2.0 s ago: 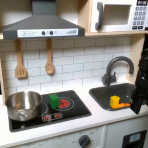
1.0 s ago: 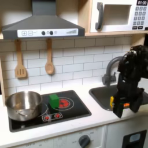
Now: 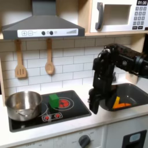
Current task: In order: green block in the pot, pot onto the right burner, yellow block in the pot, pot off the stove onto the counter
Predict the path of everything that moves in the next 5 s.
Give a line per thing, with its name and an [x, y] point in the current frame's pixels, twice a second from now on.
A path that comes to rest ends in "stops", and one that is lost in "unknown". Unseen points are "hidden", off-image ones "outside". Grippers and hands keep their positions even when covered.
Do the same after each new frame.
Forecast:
gripper: [102, 106] [91, 103] [78, 102] [70, 99] [62, 95] [59, 94] [57, 94] [55, 94] [58, 92] [56, 93] [55, 96]

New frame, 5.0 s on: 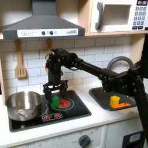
green block: [54, 101] [54, 101] [55, 101] [56, 97] [55, 90] [53, 84] [45, 84] [38, 84] [32, 86] [27, 89] [26, 94]
gripper: [55, 96] [54, 99] [54, 100] [56, 100] [55, 89] [52, 81] [44, 80] [37, 82] [30, 83] [26, 86] [26, 92]

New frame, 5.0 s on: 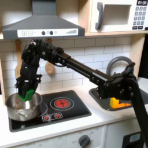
green block: [26, 94] [25, 103] [25, 103] [26, 104] [26, 104] [26, 104] [26, 104] [31, 105] [37, 105] [43, 103] [50, 102]
steel pot: [24, 106] [24, 106] [24, 106] [24, 106] [24, 106] [24, 106] [24, 106] [29, 107] [36, 107] [41, 105] [49, 103]
gripper: [26, 92] [27, 92] [34, 91] [40, 92] [42, 94] [42, 98] [43, 100] [45, 103] [51, 103] [57, 101] [64, 100]

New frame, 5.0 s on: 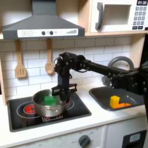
green block: [50, 102] [57, 101] [61, 100] [63, 99] stops
steel pot: [49, 103] [56, 102] [60, 102] [62, 101] [63, 100] stops
gripper: [64, 100] [71, 99] [75, 99] [77, 98] [78, 98] [78, 95] [82, 86] [93, 84] [103, 87] [111, 90] [114, 90]

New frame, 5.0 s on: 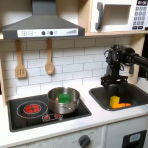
gripper: [114, 90] [114, 90] [113, 89] [113, 89] [117, 88] [119, 89] [119, 91] [119, 94] [118, 97] [117, 99] [117, 100]

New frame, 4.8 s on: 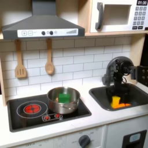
yellow block: [115, 102] [116, 101] [116, 100] [116, 98] [117, 92] [113, 89] [109, 86] [105, 83] [98, 82] [93, 81] [87, 82]
gripper: [117, 100] [117, 100] [116, 99] [117, 98] [118, 91] [118, 87] [114, 83] [108, 81] [100, 82] [96, 80] [90, 80]

